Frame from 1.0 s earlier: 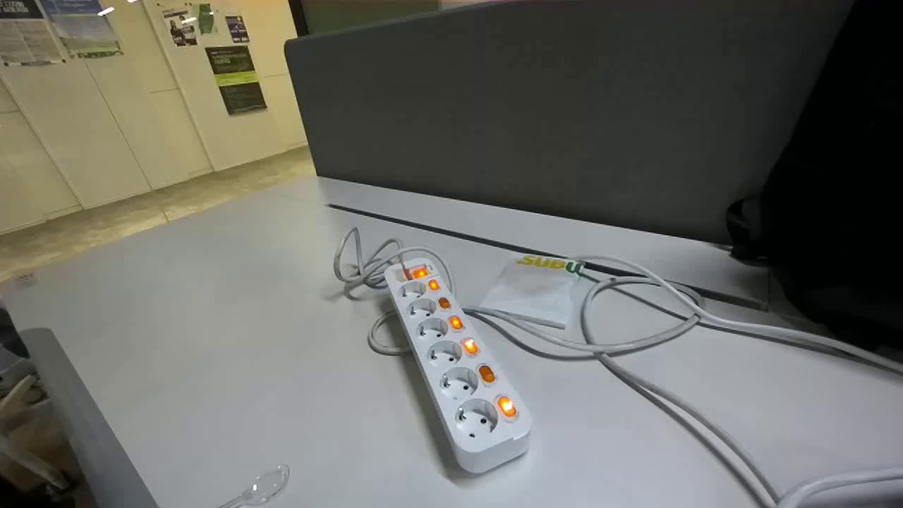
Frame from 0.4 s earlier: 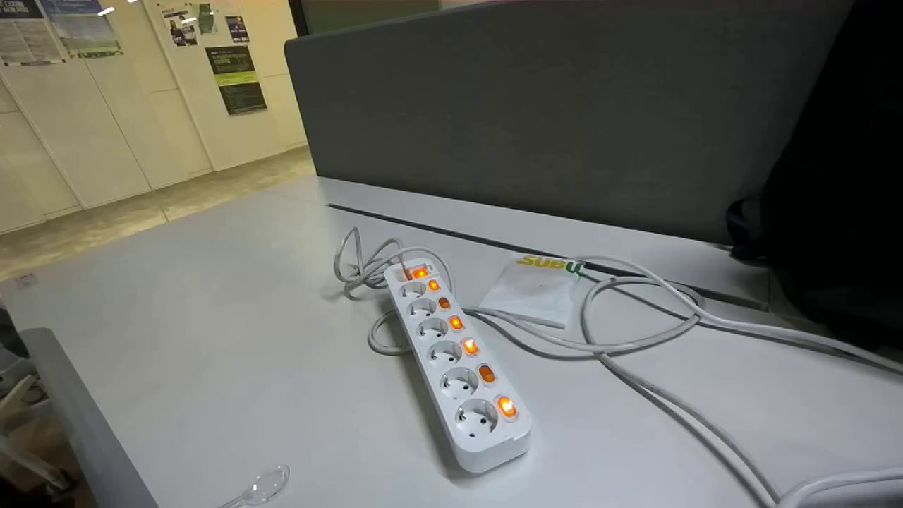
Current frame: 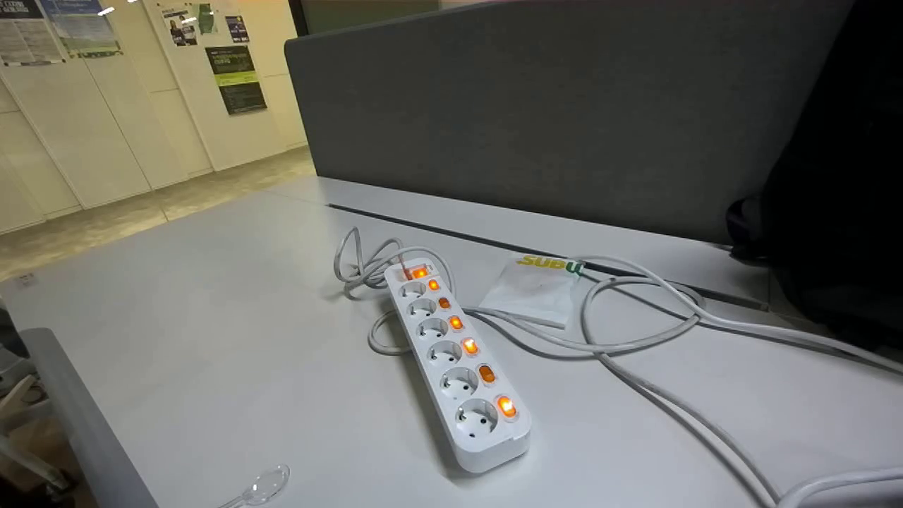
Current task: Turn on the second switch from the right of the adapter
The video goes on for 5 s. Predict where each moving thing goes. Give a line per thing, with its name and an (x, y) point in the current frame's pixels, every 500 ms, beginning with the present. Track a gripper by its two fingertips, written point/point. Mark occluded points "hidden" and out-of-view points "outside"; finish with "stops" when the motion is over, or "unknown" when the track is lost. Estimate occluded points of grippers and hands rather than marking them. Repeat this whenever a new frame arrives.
gripper: outside outside outside (297, 75)/(248, 80) (376, 197)/(357, 191) (397, 224)/(397, 223) (411, 246)/(410, 245) (495, 298)/(495, 297) (509, 356)/(509, 355) (498, 387)/(497, 387) (492, 371)/(492, 370)

